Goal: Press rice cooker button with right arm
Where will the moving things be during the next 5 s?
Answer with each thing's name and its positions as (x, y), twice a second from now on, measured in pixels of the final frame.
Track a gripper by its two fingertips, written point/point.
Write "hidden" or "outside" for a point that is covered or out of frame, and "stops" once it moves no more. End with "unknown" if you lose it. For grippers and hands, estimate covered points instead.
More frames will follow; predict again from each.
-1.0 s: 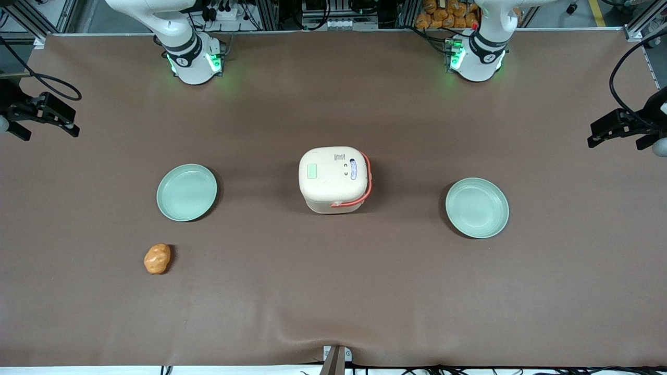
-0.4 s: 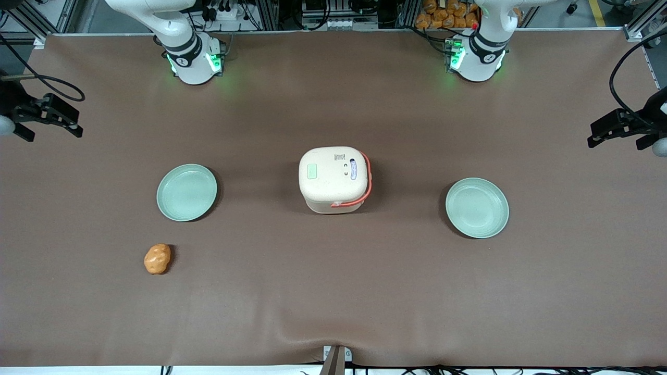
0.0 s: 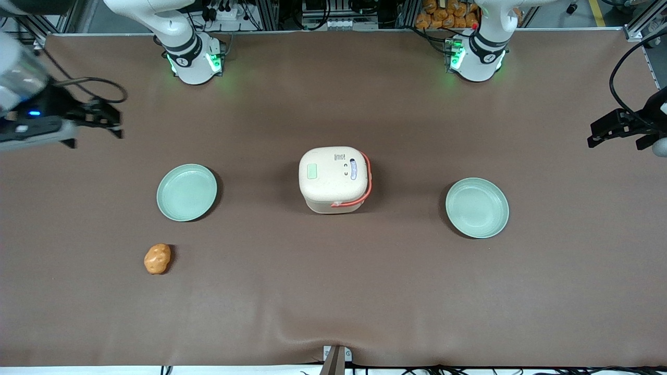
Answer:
gripper: (78, 144)/(121, 135) (183, 152)/(214, 144) (258, 160)/(267, 159) (305, 165)/(308, 165) (308, 171)/(310, 171) (308, 173)/(310, 173) (311, 172)/(313, 172) (312, 172)/(314, 172) (297, 166)/(309, 166) (178, 145)/(220, 144) (41, 128)/(86, 124)

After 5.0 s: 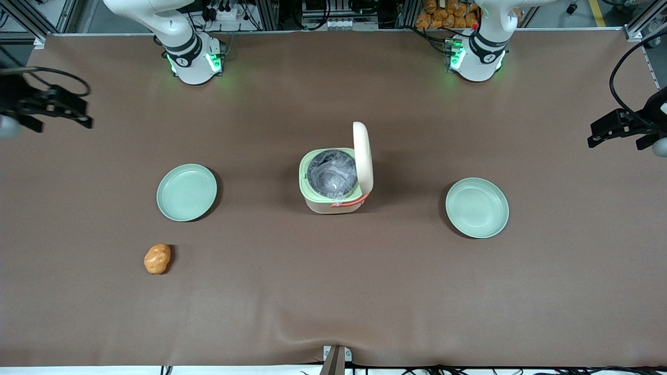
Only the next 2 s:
gripper: (45, 128)/(90, 124) (26, 132)/(69, 128) (32, 124)/(74, 120) stops

